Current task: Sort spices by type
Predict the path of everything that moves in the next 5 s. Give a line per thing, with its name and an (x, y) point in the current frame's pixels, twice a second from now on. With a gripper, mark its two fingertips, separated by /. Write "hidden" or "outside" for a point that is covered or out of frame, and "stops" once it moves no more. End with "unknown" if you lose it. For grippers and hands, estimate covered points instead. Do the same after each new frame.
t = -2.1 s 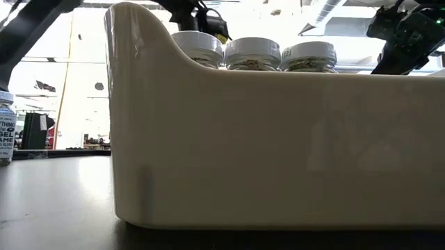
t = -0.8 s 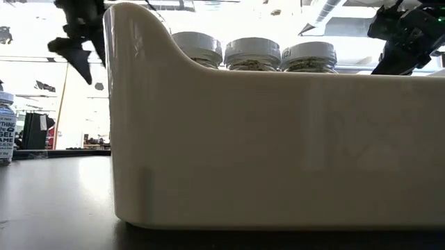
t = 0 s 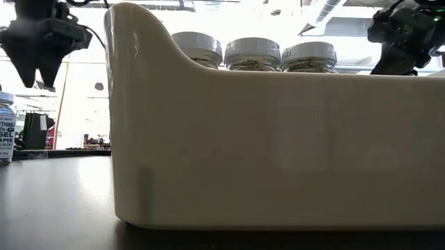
bagel sesame seasoning jar: (2, 128) (2, 128) (1, 129) (0, 129) (0, 129) (0, 129) (1, 128) (17, 122) (63, 106) hidden (257, 2)
left gripper: (29, 87)/(50, 88) (11, 89)/(32, 88) (1, 95)/(19, 96) (0, 106)/(11, 109) (0, 111)/(5, 115) (0, 115)/(1, 119) (0, 111)/(3, 117) (11, 101)/(23, 109) (70, 68)/(101, 76) (147, 28)/(177, 33) outside
right gripper: (363, 94)/(378, 97) (372, 97)/(388, 100) (374, 99)/(391, 101) (374, 99)/(391, 101) (374, 99)/(391, 101) (374, 99)/(391, 101) (374, 99)/(391, 101) (374, 99)/(391, 101) (376, 99)/(393, 102) (379, 99)/(397, 102) (382, 100)/(399, 103)

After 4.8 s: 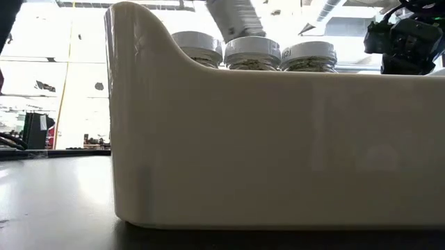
bagel sesame seasoning jar: (233, 8) (268, 0) hidden hidden hidden (212, 24) (208, 41) (203, 53) (201, 65) (199, 85) (198, 103)
left gripper: (205, 0)/(233, 0) outside outside outside outside (170, 0)/(189, 0) (166, 6)/(181, 3) (164, 12)/(178, 7) (163, 15)/(172, 12) (161, 18)/(156, 17) (159, 21)/(142, 22)
right gripper: (380, 99)/(397, 102) (385, 101)/(402, 104) (389, 102)/(406, 105) (390, 103)/(407, 106) (392, 104)/(409, 107) stops

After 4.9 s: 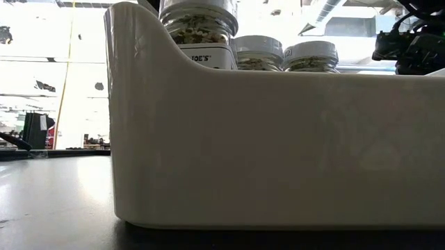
left gripper: (159, 21)/(143, 22) (159, 20)/(140, 21) (157, 5)/(132, 13) outside outside outside (106, 46)/(101, 42) (105, 47)/(100, 45) (104, 49)/(99, 49) (100, 54)/(96, 55) (97, 59)/(92, 61)
right gripper: (395, 106)/(412, 108) (395, 106)/(412, 108) (395, 106)/(412, 108) (384, 95)/(401, 98) (355, 72)/(368, 74) (322, 47)/(330, 49) (297, 26)/(303, 29) (298, 19)/(316, 34) (300, 12)/(328, 40) (294, 22)/(328, 40) (288, 32)/(327, 40)

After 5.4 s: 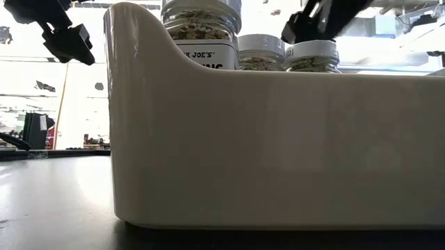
spice jar with marked white lid: (314, 116) (316, 115) (318, 114) (324, 114) (328, 115) (327, 116) stops
right gripper: (284, 40)/(327, 40) (288, 43)/(324, 53) (292, 45)/(322, 66) (298, 47)/(328, 73) (302, 49)/(335, 75) (299, 45)/(328, 74) (296, 33)/(314, 63) (293, 21)/(300, 53) (294, 20)/(278, 39) (291, 23)/(263, 28) (278, 30)/(263, 21)

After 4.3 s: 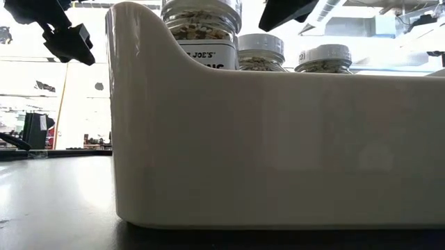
right gripper: (296, 21)/(263, 31) (283, 27)/(263, 24) (270, 34)/(263, 18) (257, 40)/(264, 11) (262, 52)/(249, 33) (271, 62)/(258, 50) (277, 67)/(264, 57) (284, 71)/(275, 58) (284, 59)/(276, 49) (284, 29)/(278, 35) (306, 17)/(305, 24)

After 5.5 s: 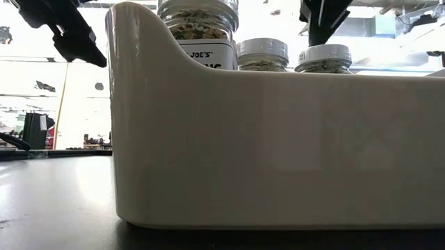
left gripper: (107, 64)/(104, 67) (109, 66)/(106, 69) (121, 44)/(117, 46) (139, 19)/(134, 21) outside outside outside outside outside outside outside
right gripper: (305, 22)/(313, 53) (295, 31)/(305, 58) (315, 43)/(327, 24) (331, 52)/(350, 21) (333, 65)/(356, 40) (332, 70)/(354, 46) (332, 71)/(354, 49) (340, 77)/(357, 61) (349, 83)/(358, 74) stops

